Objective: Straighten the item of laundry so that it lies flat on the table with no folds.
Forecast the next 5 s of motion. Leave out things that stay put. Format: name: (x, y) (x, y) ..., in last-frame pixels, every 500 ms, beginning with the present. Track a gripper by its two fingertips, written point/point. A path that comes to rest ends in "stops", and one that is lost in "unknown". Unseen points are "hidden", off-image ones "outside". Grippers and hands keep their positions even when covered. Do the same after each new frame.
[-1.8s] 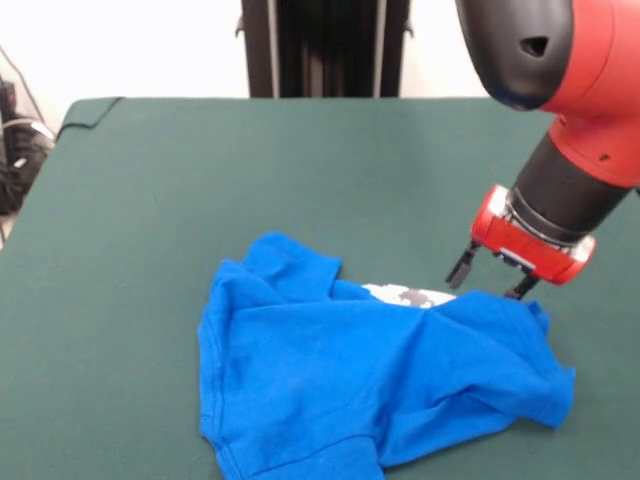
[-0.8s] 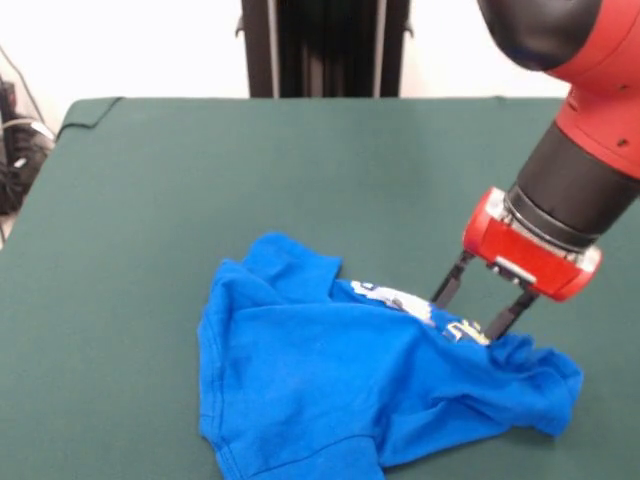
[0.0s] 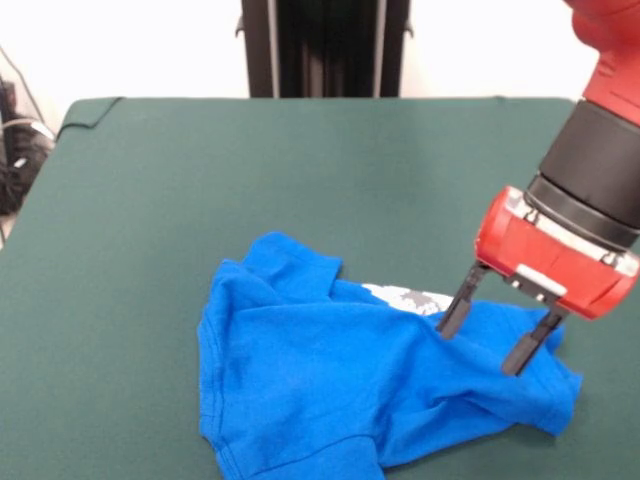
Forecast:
blue T-shirt: (359, 365) (359, 365) (359, 365) (359, 365) (359, 365) (359, 365) (358, 364) (361, 348) (362, 341) stops
gripper: (505, 371)/(456, 342) (465, 348)/(421, 317) (444, 305)/(407, 274) (423, 309)/(390, 279) (372, 317)/(344, 289) (360, 321)/(332, 292) (346, 307)/(346, 307) (348, 288)/(348, 288) (379, 202)/(379, 202) (387, 187)/(387, 187) (380, 267)/(380, 267)

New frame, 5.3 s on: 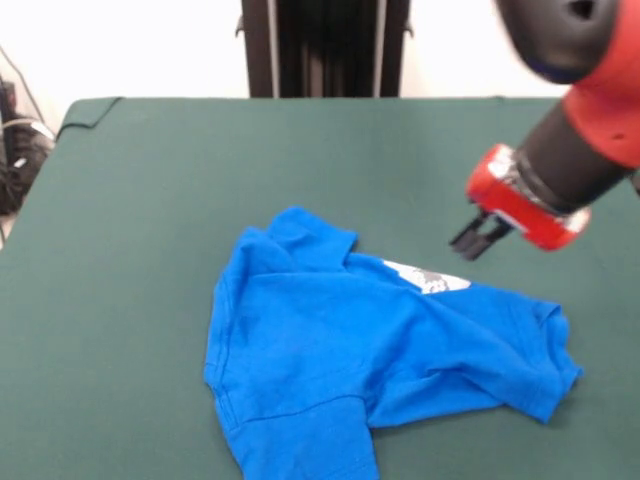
gripper: (465, 256)/(465, 256) (486, 281)/(486, 281) (524, 323)/(524, 323) (570, 351)/(570, 351) (570, 358)/(570, 358) (572, 361)/(572, 361) (570, 367)/(570, 367) (564, 364)/(564, 364) (549, 347)/(549, 347) (568, 366)/(568, 366) (569, 368)/(569, 368)

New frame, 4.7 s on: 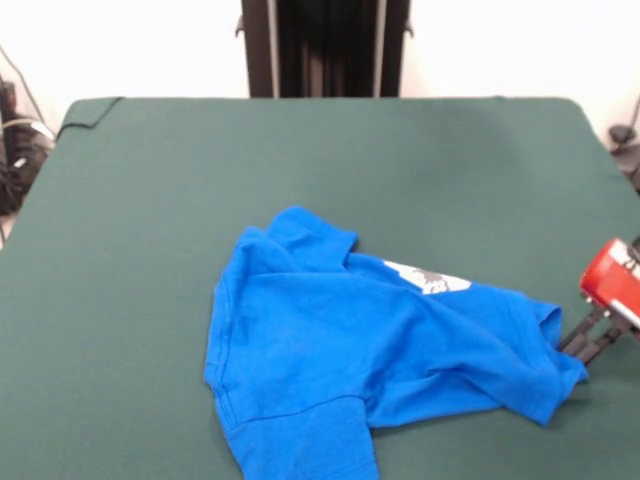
gripper: (569, 369)/(569, 369) (569, 368)/(569, 368) (569, 368)/(569, 368) (564, 361)/(564, 361) (563, 363)/(563, 363) (550, 363)/(550, 363) (544, 364)/(544, 364) (530, 364)/(530, 364) (496, 367)/(496, 367) (494, 363)/(494, 363) (491, 371)/(491, 371)

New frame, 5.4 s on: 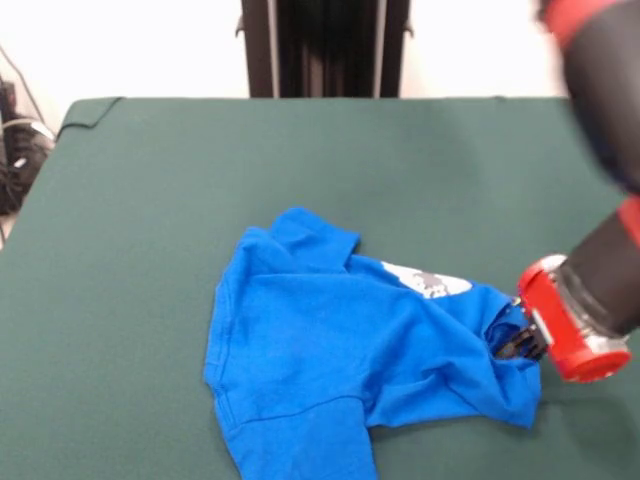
gripper: (495, 377)/(495, 377) (499, 382)/(499, 382) (516, 389)/(516, 389) (540, 380)/(540, 380) (534, 388)/(534, 388) (514, 405)/(514, 405) (510, 404)/(510, 404) (509, 405)/(509, 405) (492, 377)/(492, 377) (510, 360)/(510, 360) (478, 371)/(478, 371)

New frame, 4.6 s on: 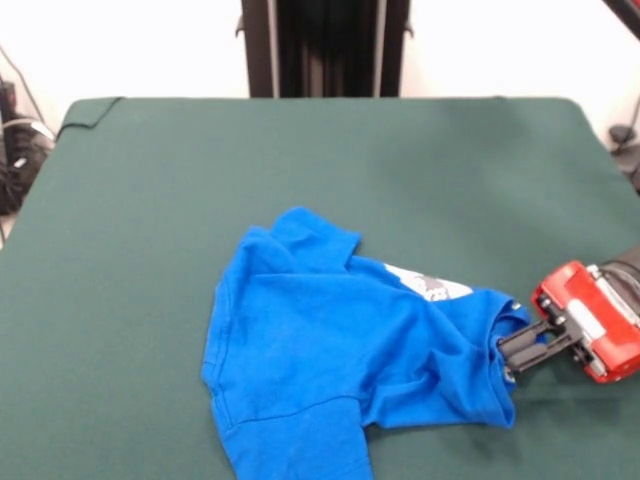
blue T-shirt: (353, 345) (352, 346) (352, 345) (363, 344) (389, 343) (421, 343) (416, 345) (414, 347) (409, 353) (397, 360) (389, 363)
gripper: (511, 360)/(511, 360) (465, 379)/(465, 379) (473, 379)/(473, 379) (508, 367)/(508, 367) (545, 357)/(545, 357) (592, 342)/(592, 342) (556, 349)/(556, 349) (549, 355)/(549, 355) (536, 375)/(536, 375) (530, 397)/(530, 397) (490, 426)/(490, 426)

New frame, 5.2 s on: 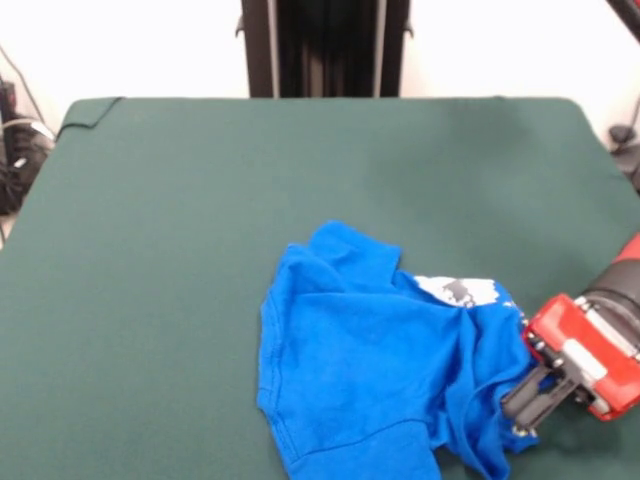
gripper: (522, 420)/(522, 420) (541, 417)/(541, 417) (474, 418)/(474, 418) (473, 417)/(473, 417) (473, 417)/(473, 417) (489, 437)/(460, 398) (490, 436)/(461, 397) (521, 414)/(488, 374) (568, 403)/(528, 361) (525, 407)/(496, 369) (494, 393)/(470, 355)

